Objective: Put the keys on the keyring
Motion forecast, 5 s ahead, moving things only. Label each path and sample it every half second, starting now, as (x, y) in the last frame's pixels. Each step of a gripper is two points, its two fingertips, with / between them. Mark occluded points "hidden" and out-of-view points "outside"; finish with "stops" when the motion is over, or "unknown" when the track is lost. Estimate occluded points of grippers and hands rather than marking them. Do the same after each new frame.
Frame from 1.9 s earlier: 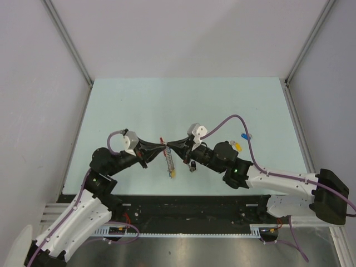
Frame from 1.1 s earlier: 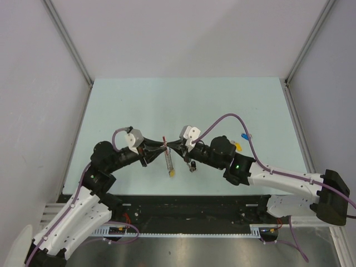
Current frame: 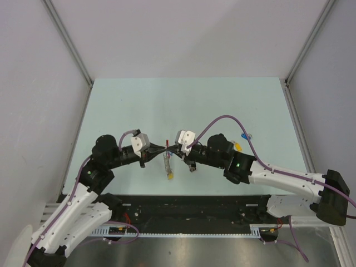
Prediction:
keyring with coil and colored tags: (168, 160) (165, 160) (166, 159) (159, 154) (149, 151) (149, 151) (149, 151) (149, 151) (149, 151) (149, 151) (146, 150)
robot's left gripper: (165, 149)/(165, 149) (163, 150)/(163, 150) (162, 146)/(162, 146) (154, 141)/(154, 141) (145, 138)/(145, 138) stops
robot's right gripper: (167, 148)/(167, 148) (168, 145)/(172, 138) (170, 139)/(175, 133) (181, 139)/(186, 135) (199, 167)/(203, 164) (196, 167)/(199, 166) (195, 169)/(196, 168) (196, 169)/(196, 169) (192, 169)/(192, 169) (193, 175)/(196, 172) (186, 167)/(190, 164)

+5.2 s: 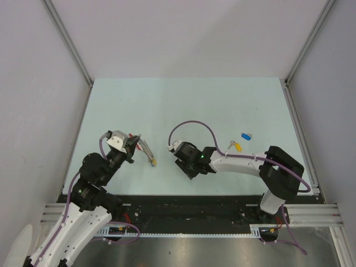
keyring with coil and colored tags: (145, 150) (140, 149) (140, 148) (141, 149) (140, 149) (142, 149) (145, 150) (161, 154) (172, 153) (174, 160) (175, 161)
black-tagged key: hidden hidden hidden hidden hidden hidden hidden (190, 140) (192, 138) (186, 148) (180, 156)
robot's left gripper: (139, 136)/(139, 136) (133, 135)/(133, 135) (133, 135)/(133, 135) (133, 135)/(133, 135) (133, 135)/(133, 135) (134, 135)/(134, 135) (140, 138)/(140, 138) (155, 140)/(155, 140) (172, 139)/(172, 139) (173, 149)/(173, 149) (173, 151)/(173, 151)
robot's right gripper: (188, 174)/(192, 170) (187, 173)/(190, 170) (188, 172)/(190, 170) (190, 172)/(192, 171) (191, 172)/(192, 170) (191, 170)/(191, 170) (189, 162)/(189, 162) (192, 133)/(192, 133) (192, 134)/(192, 134) (185, 146)/(185, 146) (179, 152)/(179, 152)

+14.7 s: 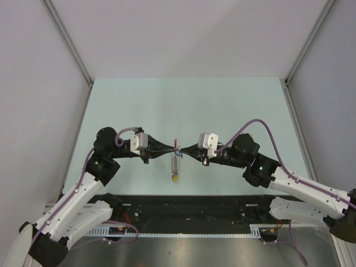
keyring with coil and colored tags: (175, 160) (176, 161) (177, 160) (177, 161) (178, 162) (177, 165) (160, 155) (150, 149) stops
black-tagged key: (181, 154) (181, 154) (182, 154) (183, 155) (184, 156) (183, 153) (185, 149) (193, 159) (197, 165) stops
robot's left gripper: (175, 150)/(175, 150) (176, 150)/(176, 150) (176, 150)/(176, 150) (177, 151)/(177, 151) (178, 153)/(178, 153) (178, 151)/(178, 151) (158, 138)/(158, 138) (145, 138)/(145, 138) stops
robot's right gripper: (180, 150)/(180, 150) (180, 150)/(180, 150) (180, 151)/(180, 151) (181, 151)/(181, 151) (180, 150)/(180, 150) (181, 145)/(181, 145) (185, 138)/(185, 138) (195, 156)/(195, 156) (197, 161)/(205, 159) (204, 155)/(211, 154) (203, 165)/(206, 165)

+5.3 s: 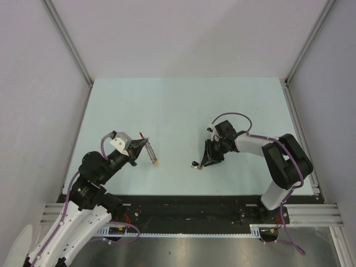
black-tagged key: (197, 165) (195, 163) (191, 162) (189, 170) (189, 170) (189, 170) (189, 169) (189, 168) (188, 167) (189, 169) (190, 170)
robot's right gripper: (202, 164)/(204, 164) (203, 160)/(203, 160) (193, 164)/(193, 164) (194, 173)/(198, 170) (193, 167)/(198, 164) (191, 169)/(194, 165) (193, 171)/(193, 171) (190, 165)/(190, 165) (181, 161)/(181, 161) (188, 167)/(188, 167) (193, 174)/(196, 171)

